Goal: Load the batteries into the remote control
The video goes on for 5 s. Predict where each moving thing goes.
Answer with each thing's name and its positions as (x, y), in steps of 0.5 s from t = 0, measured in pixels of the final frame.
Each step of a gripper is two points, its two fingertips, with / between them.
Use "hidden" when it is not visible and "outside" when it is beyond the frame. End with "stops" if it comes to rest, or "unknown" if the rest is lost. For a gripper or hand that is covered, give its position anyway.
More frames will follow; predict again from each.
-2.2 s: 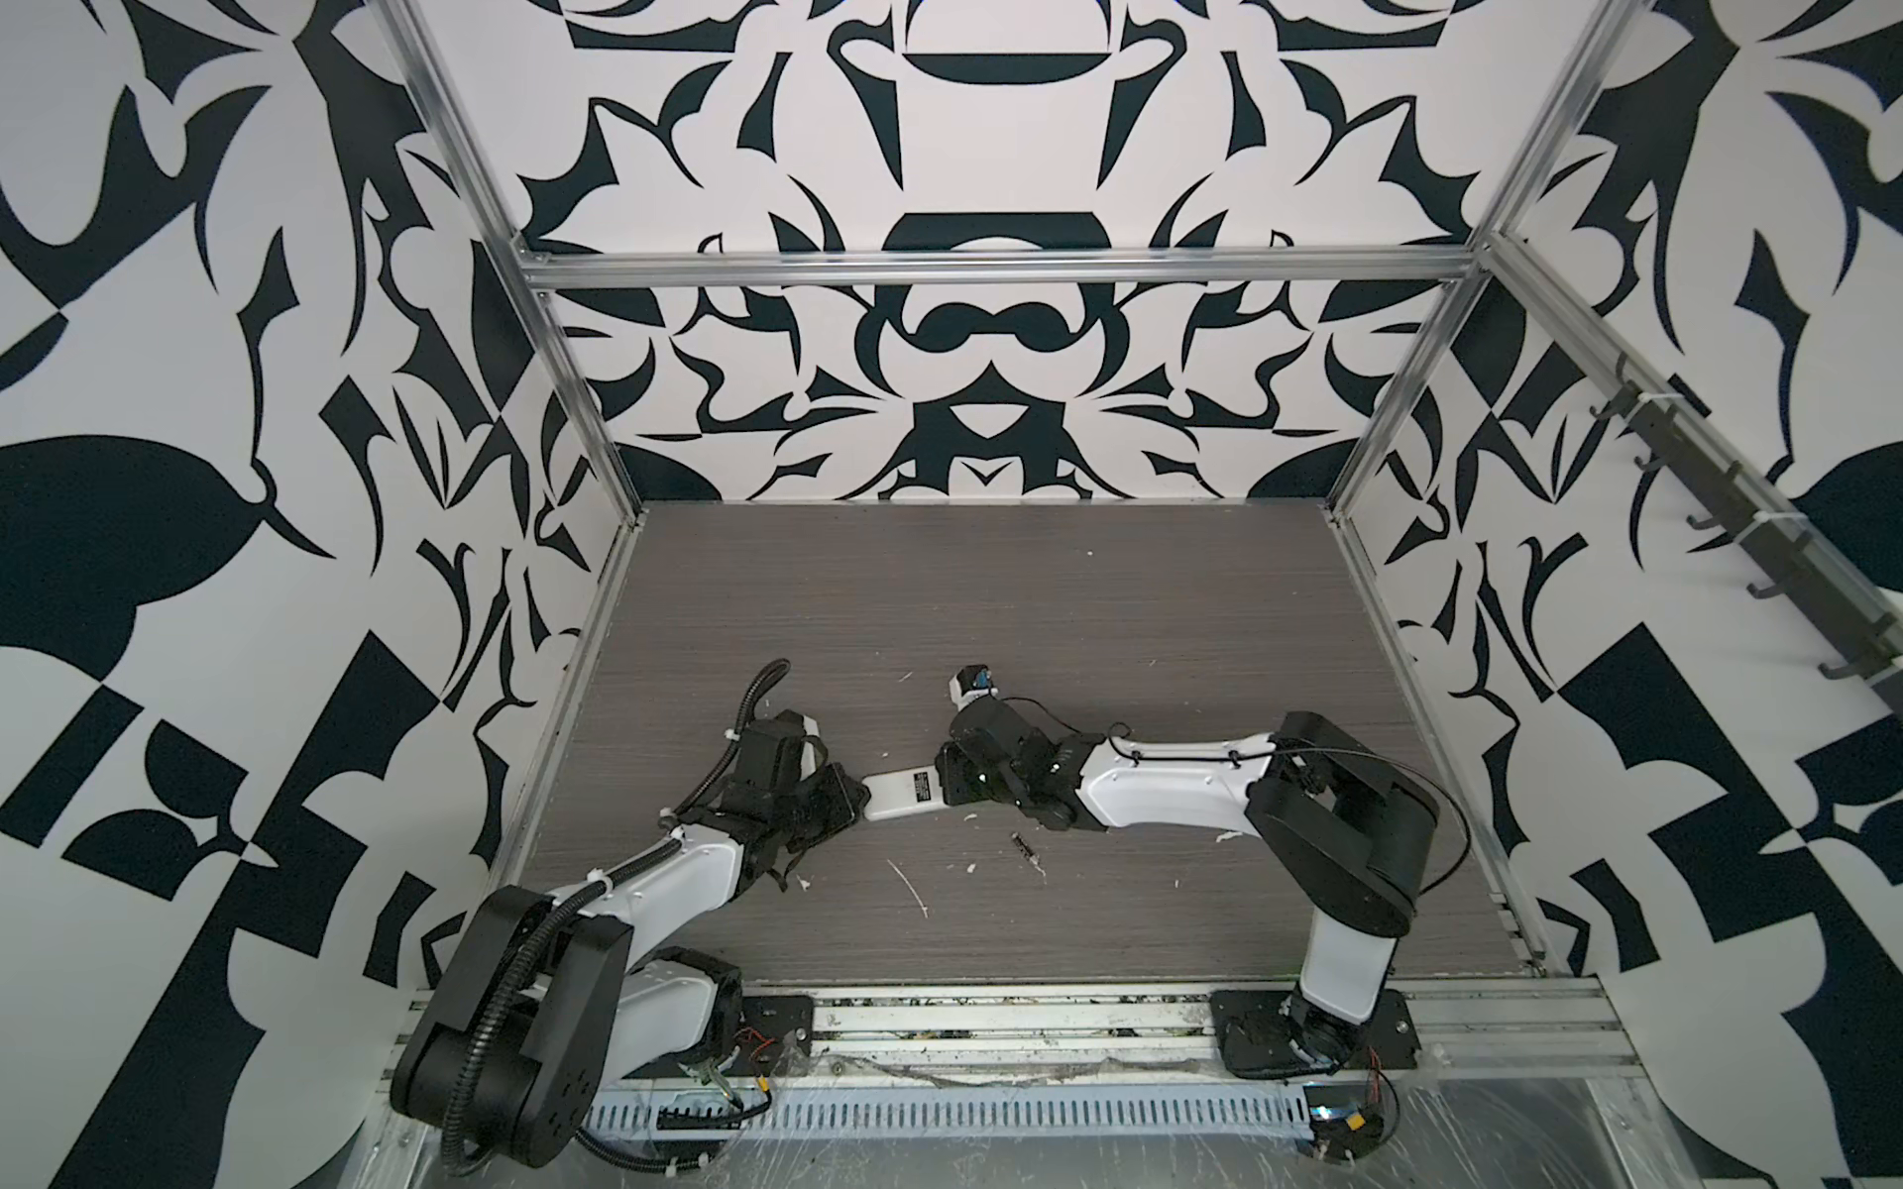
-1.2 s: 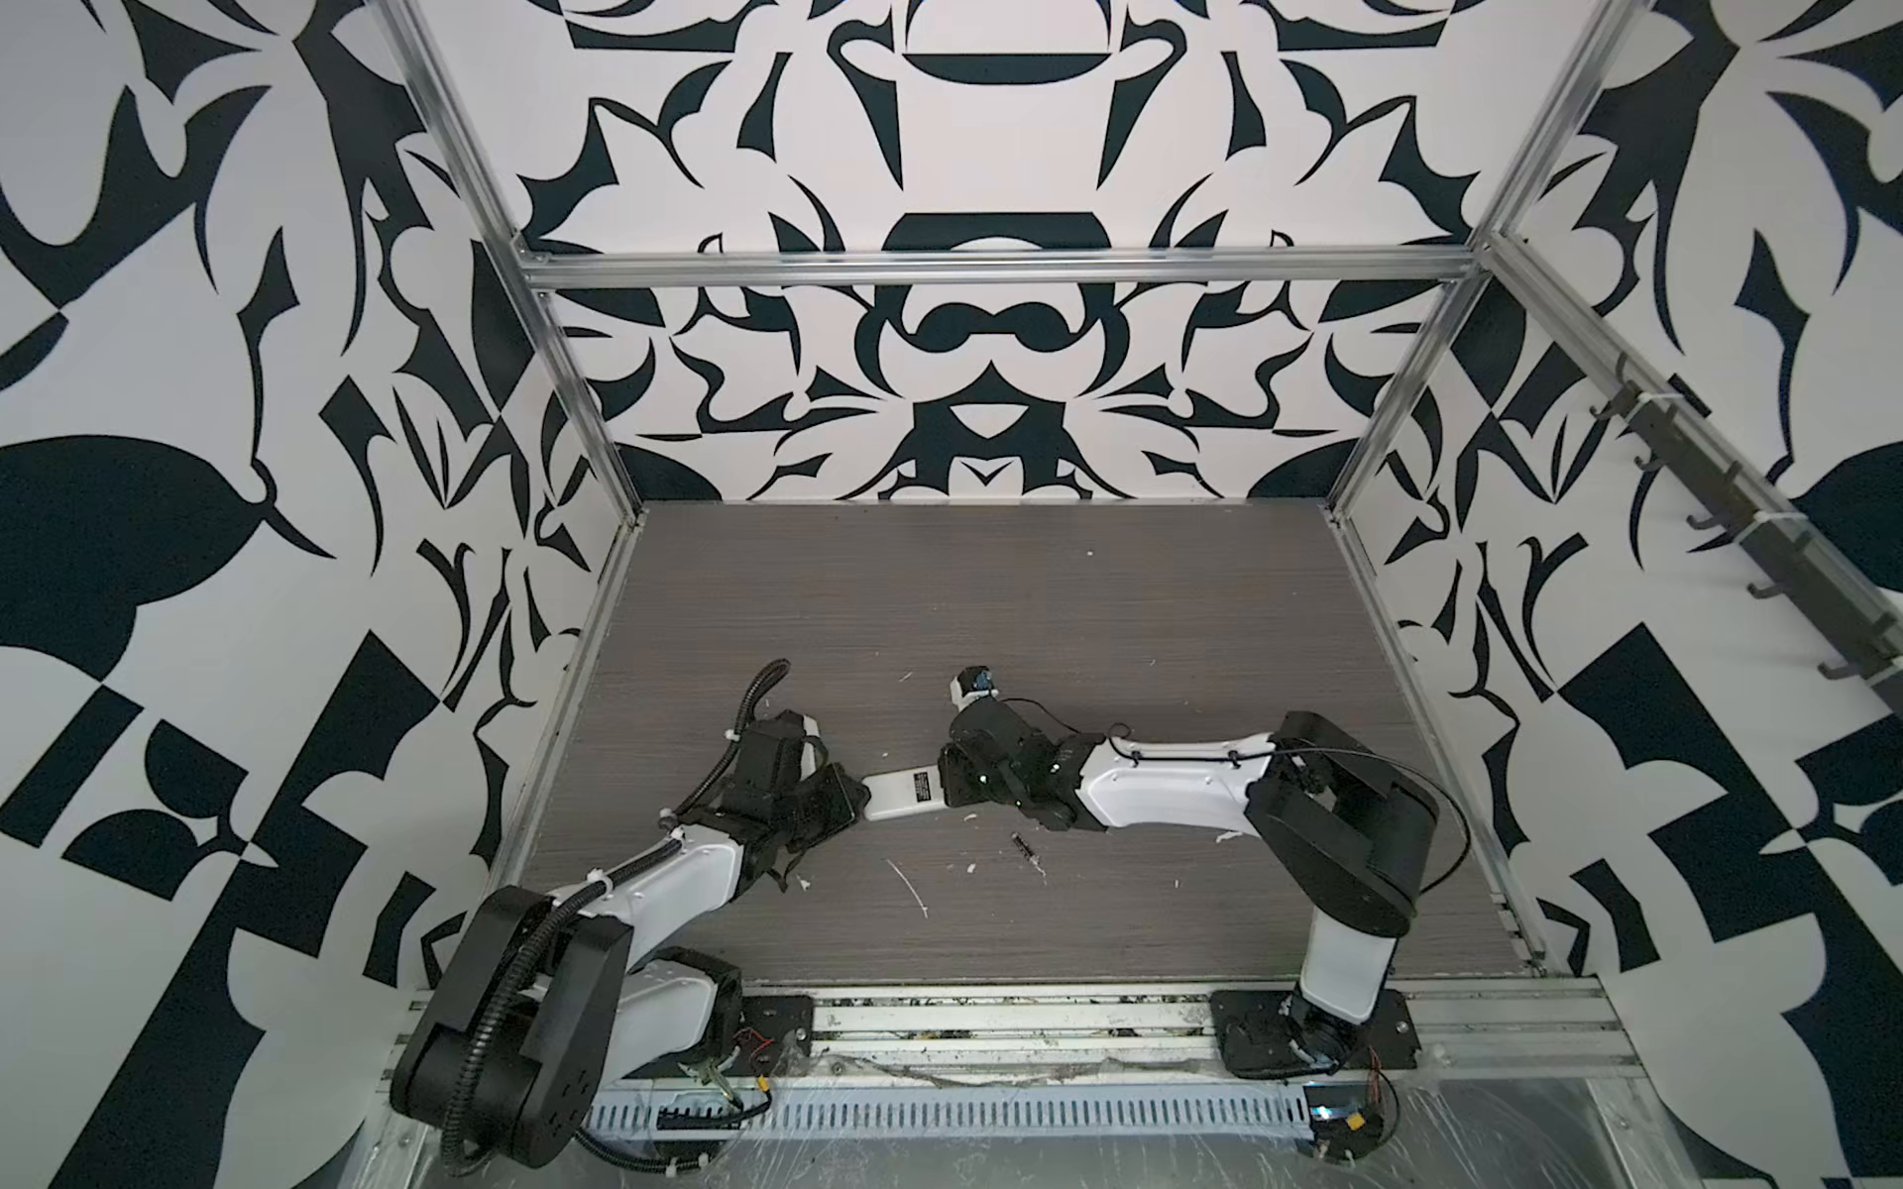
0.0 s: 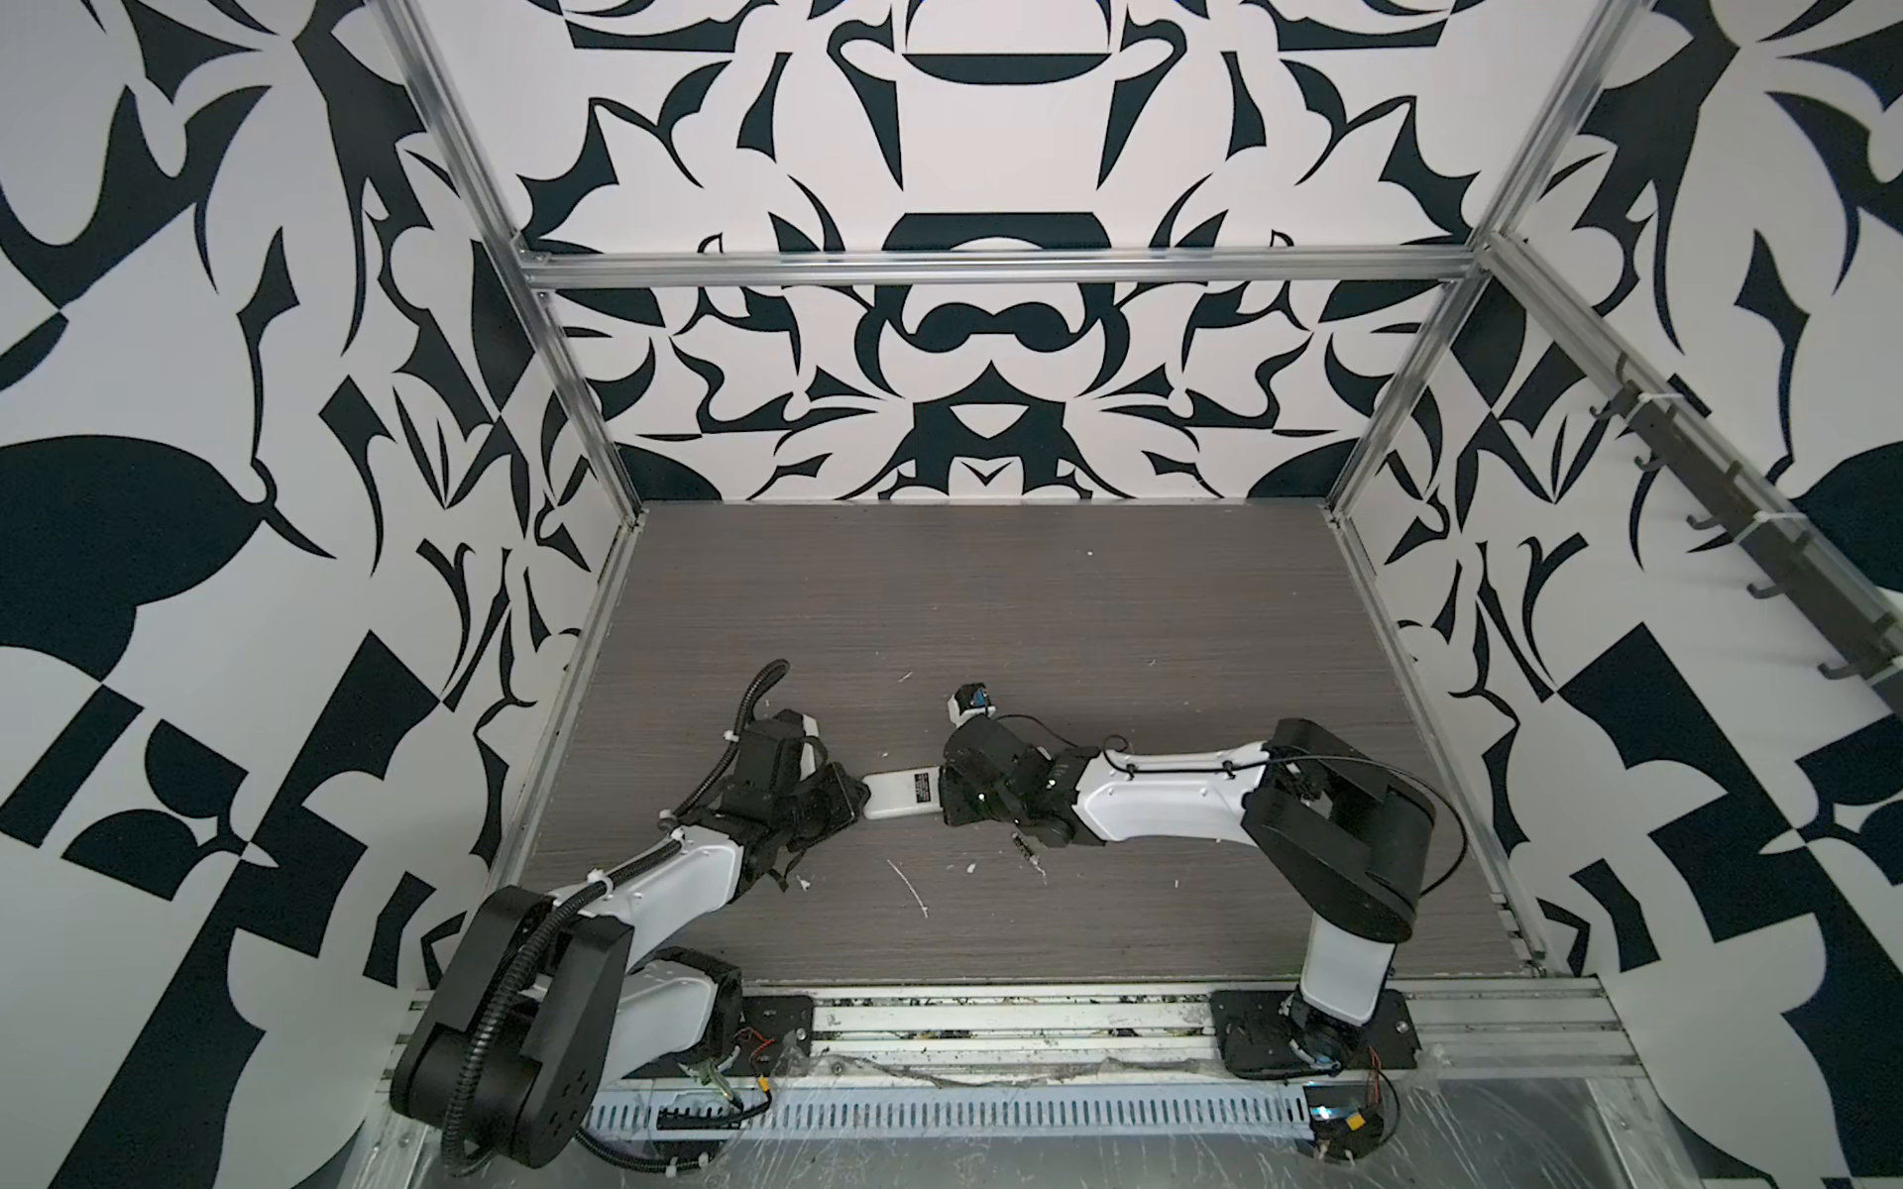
robot's right gripper: (941, 784)/(957, 780) (938, 785)/(958, 781) (938, 767)/(965, 761) (965, 711)/(1011, 675) (962, 785)/(979, 718) (962, 777)/(967, 738) (956, 773)/(958, 748) stops

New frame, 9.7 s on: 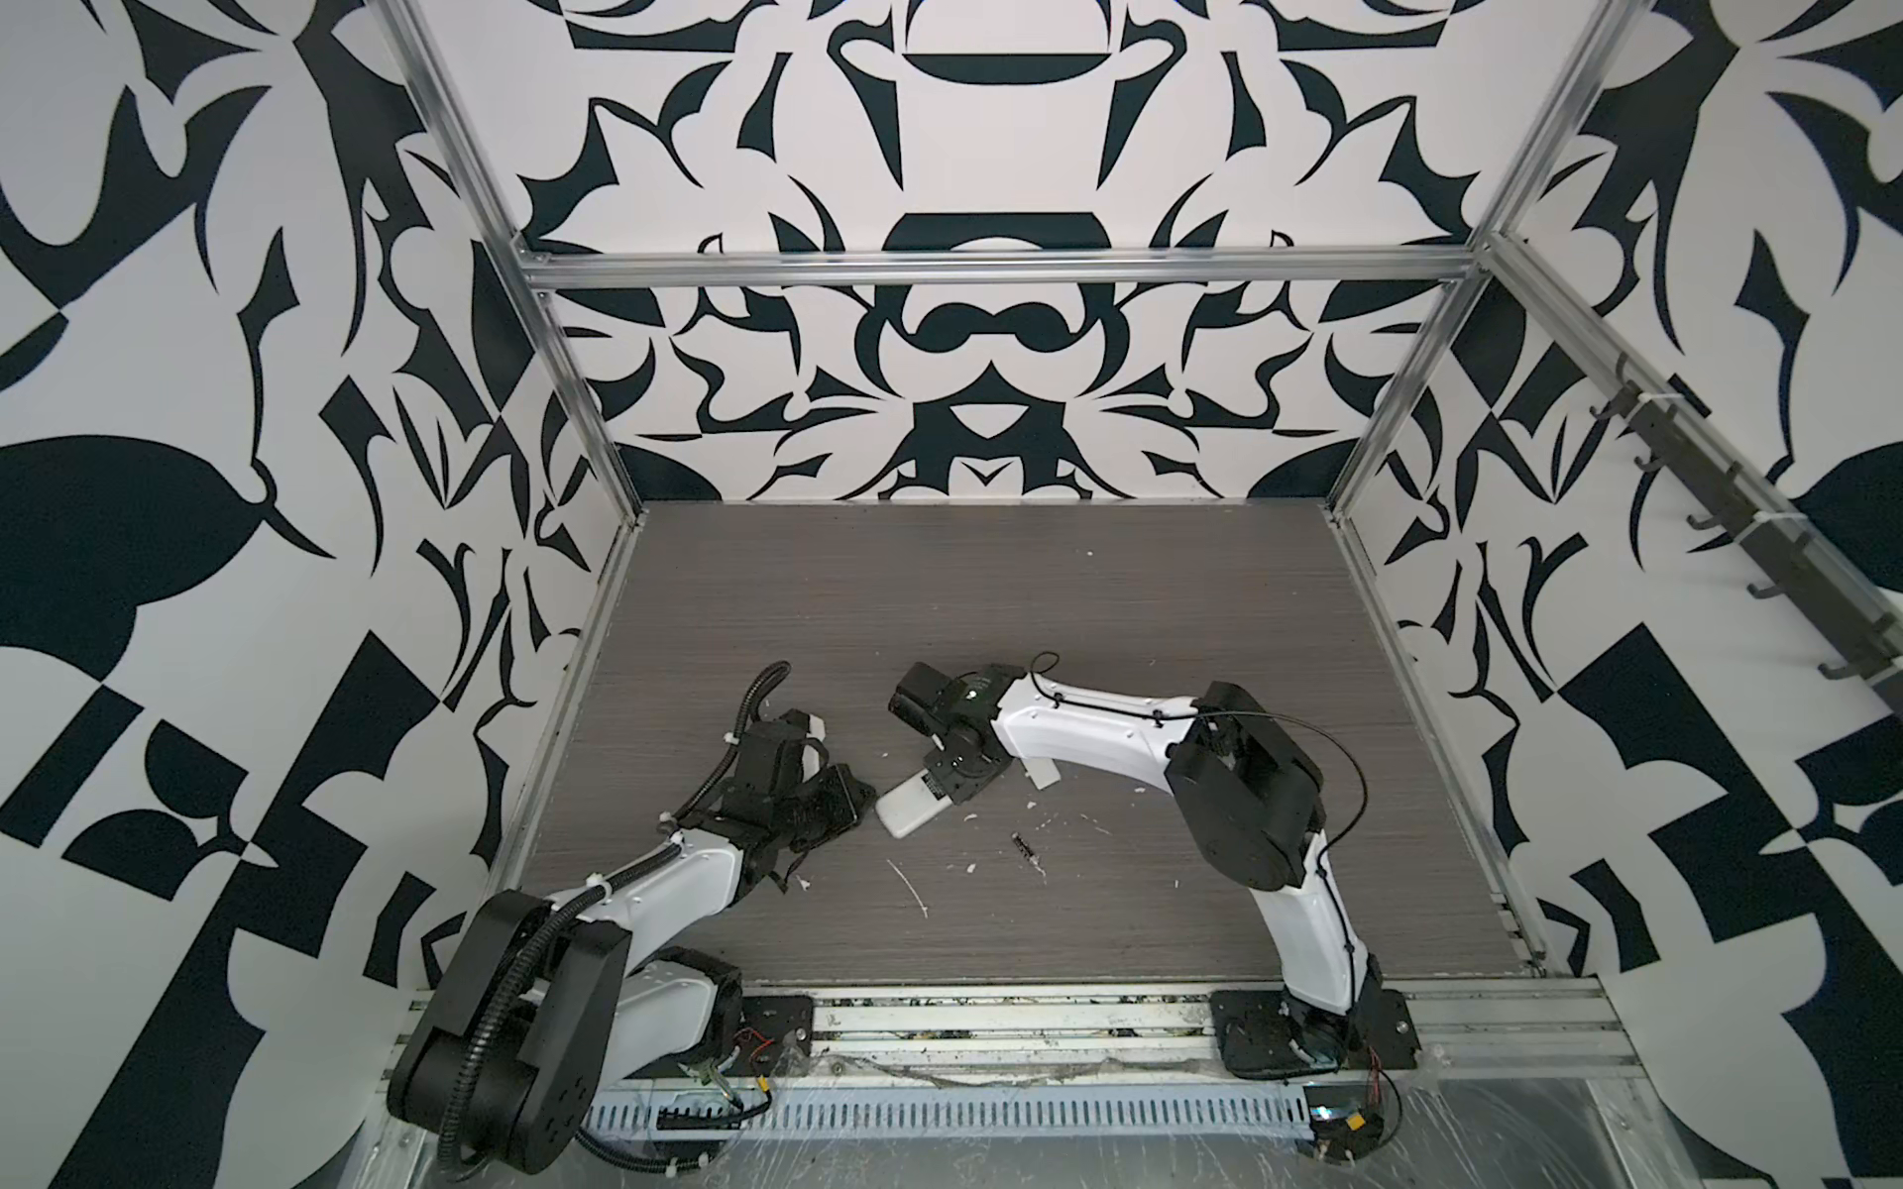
robot's right gripper: (965, 773)/(977, 763) (962, 765)/(970, 758) (956, 765)/(963, 759) (943, 773)/(960, 758) (939, 771)/(952, 757) (925, 768)/(930, 762) (946, 770)/(949, 765) stops

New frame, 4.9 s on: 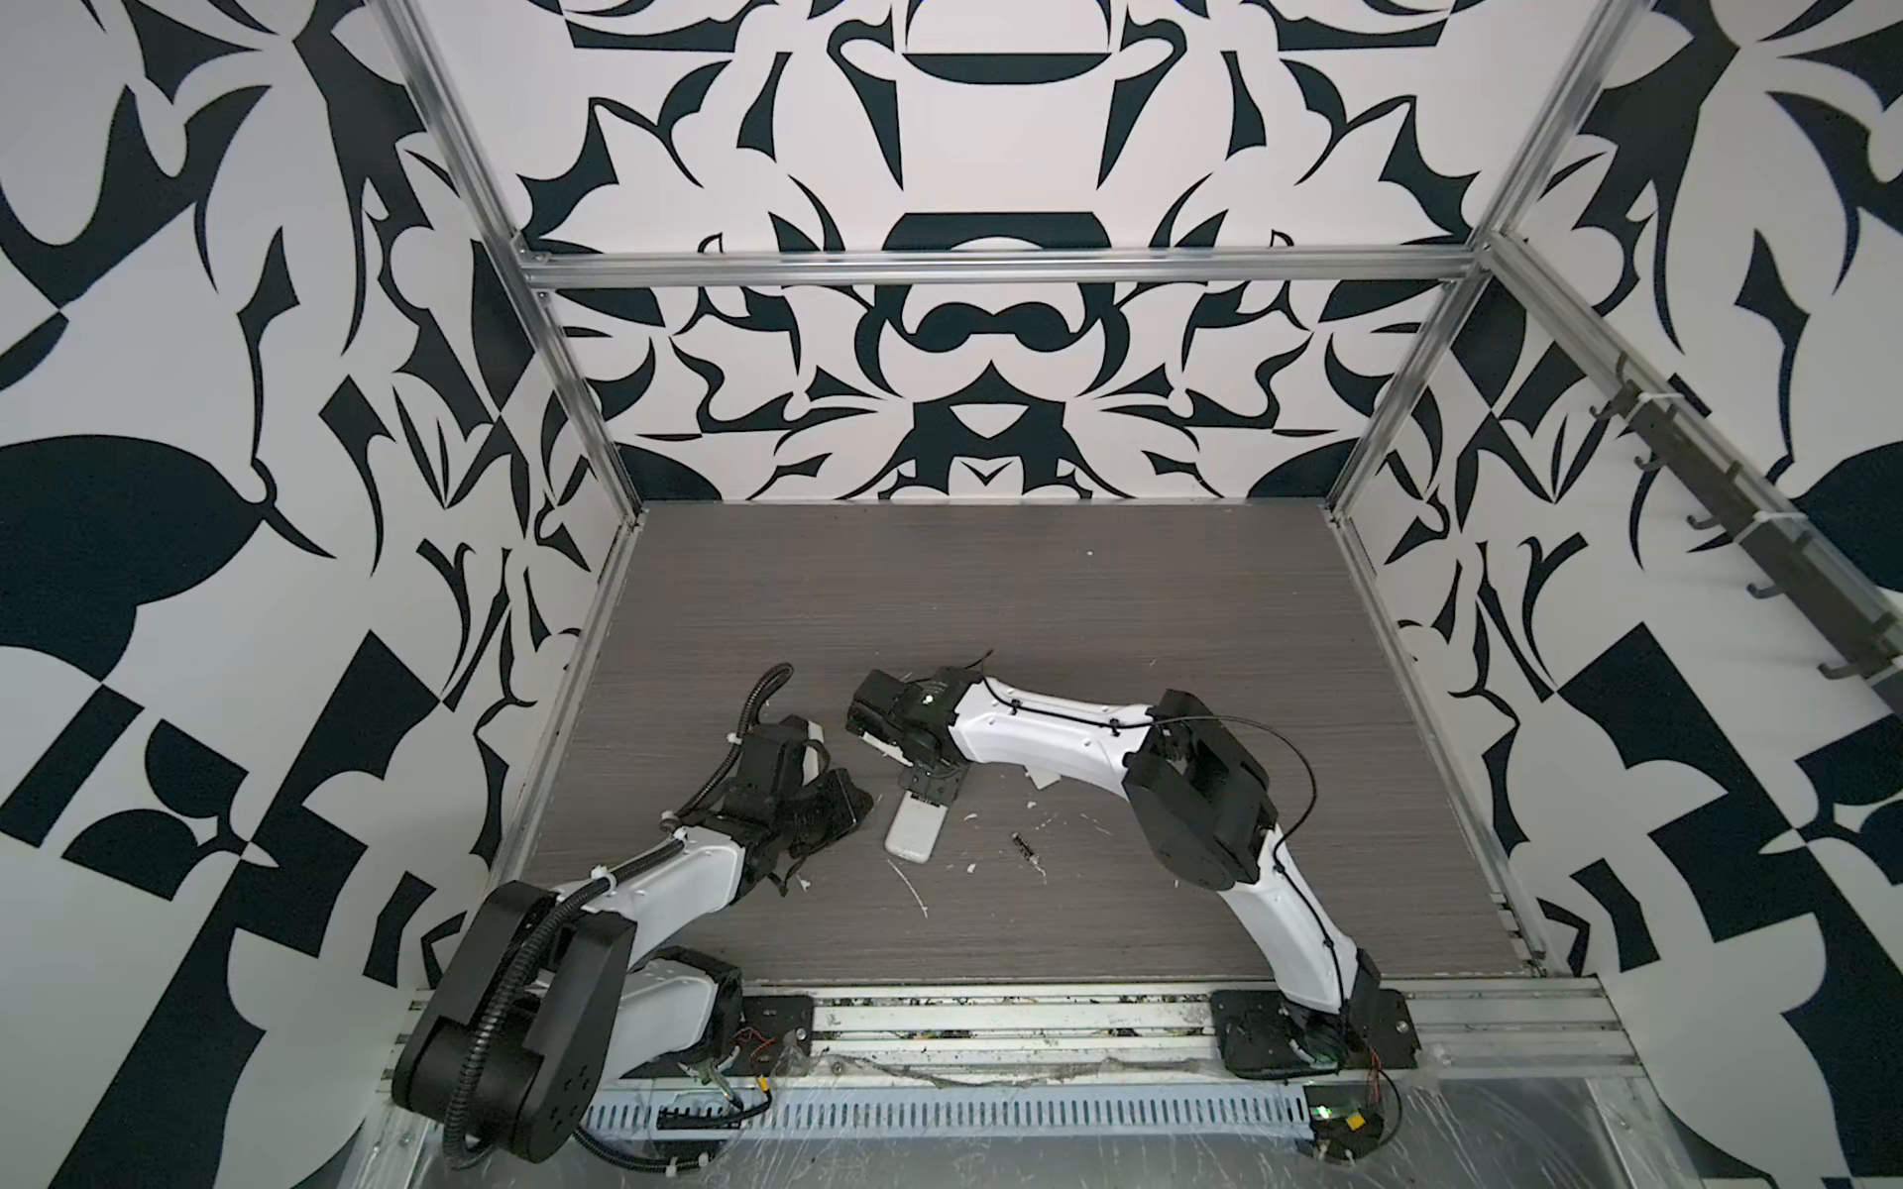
robot's left gripper: (865, 803)/(871, 800) (865, 803)/(870, 800) (865, 802)/(870, 799) (901, 827)/(909, 825) (878, 840)/(900, 834) (855, 829)/(876, 821) (859, 817)/(879, 810) stops
robot's right gripper: (944, 768)/(948, 758) (943, 772)/(947, 766) (930, 778)/(933, 773) (952, 783)/(956, 778) (969, 794)/(973, 790) (957, 774)/(963, 770) (1034, 817)/(1040, 814) (1056, 832)/(1063, 829) (1050, 827)/(1070, 817) (1045, 816)/(1058, 809) (1047, 812)/(1053, 808)

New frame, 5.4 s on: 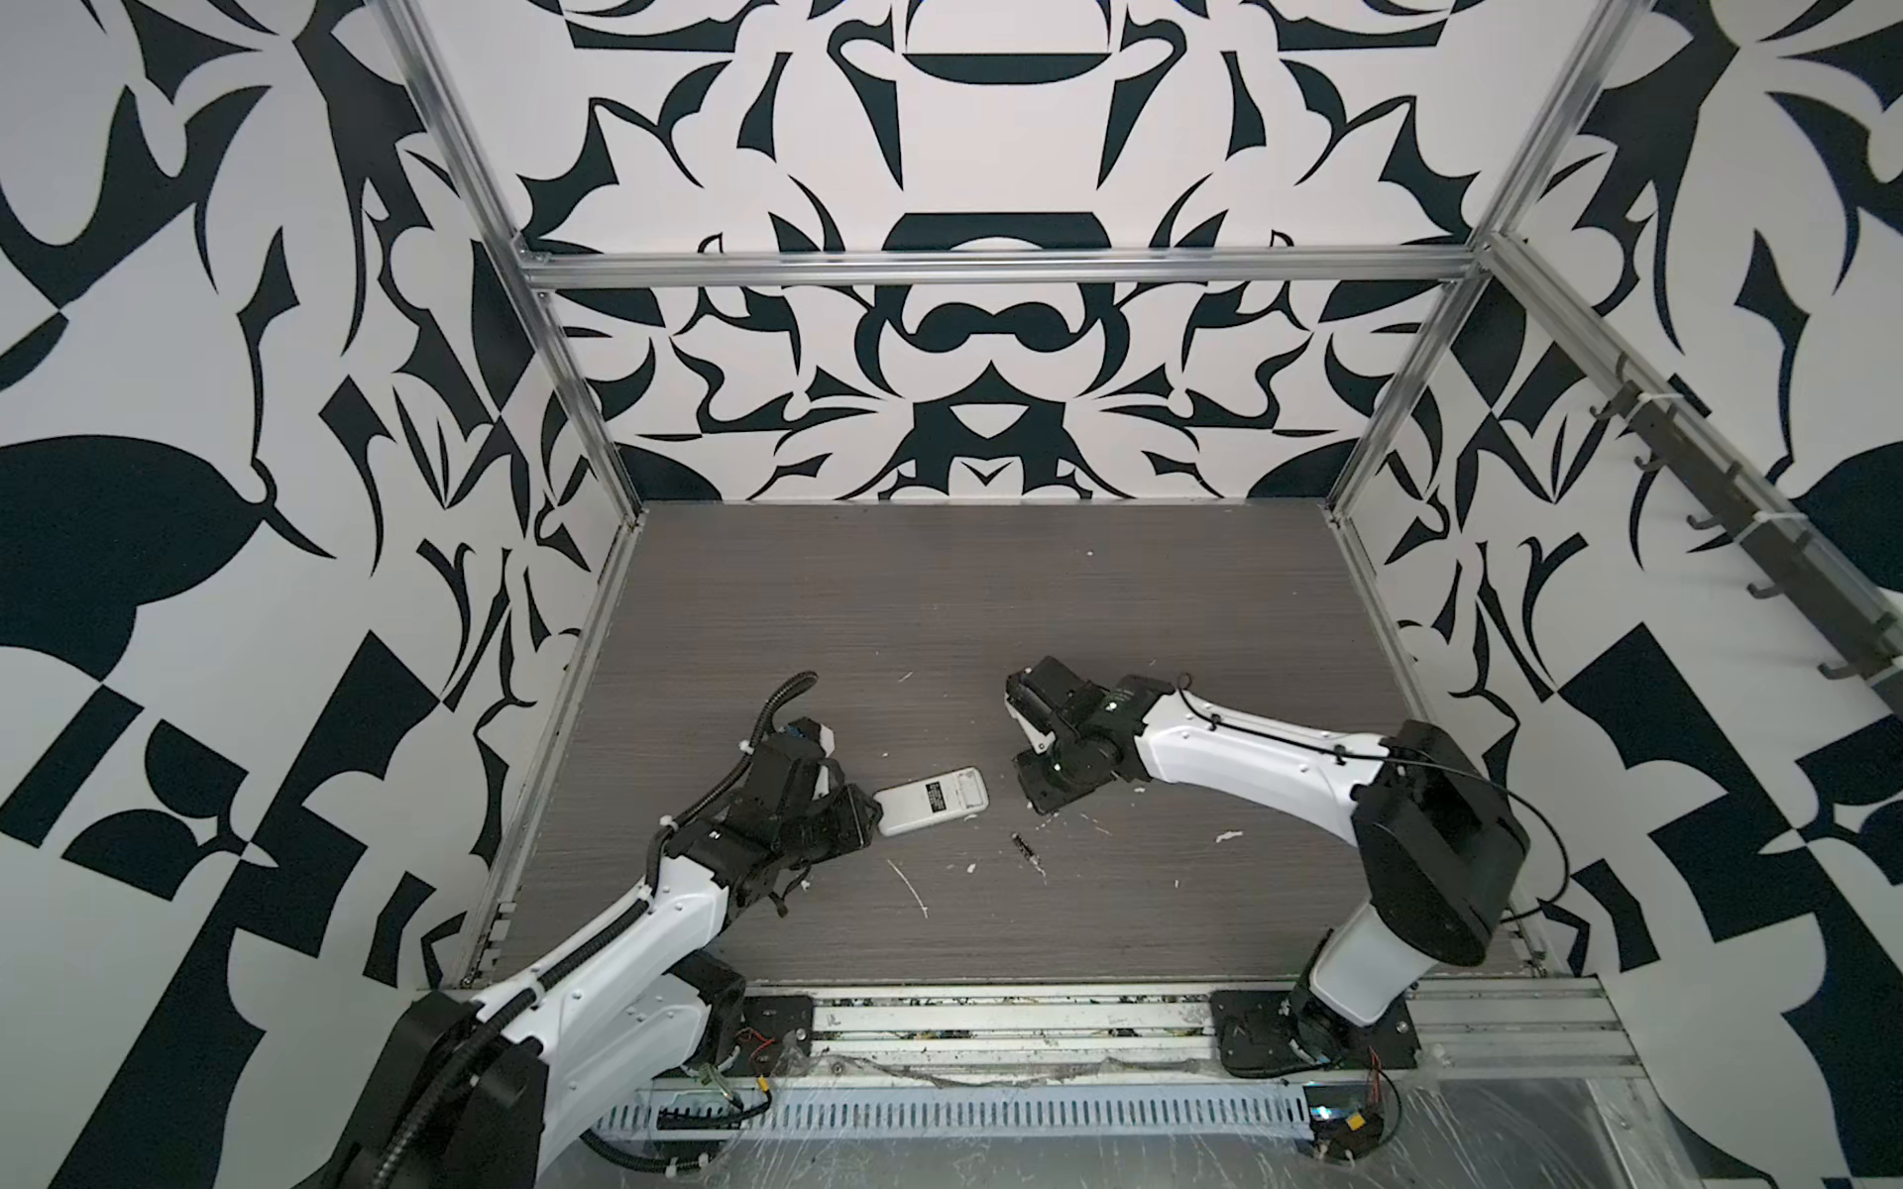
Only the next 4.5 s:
robot's right gripper: (1038, 787)/(1044, 784) (1001, 750)/(1006, 747) (978, 746)/(983, 744) (958, 759)/(963, 758) (968, 772)/(974, 771) stops

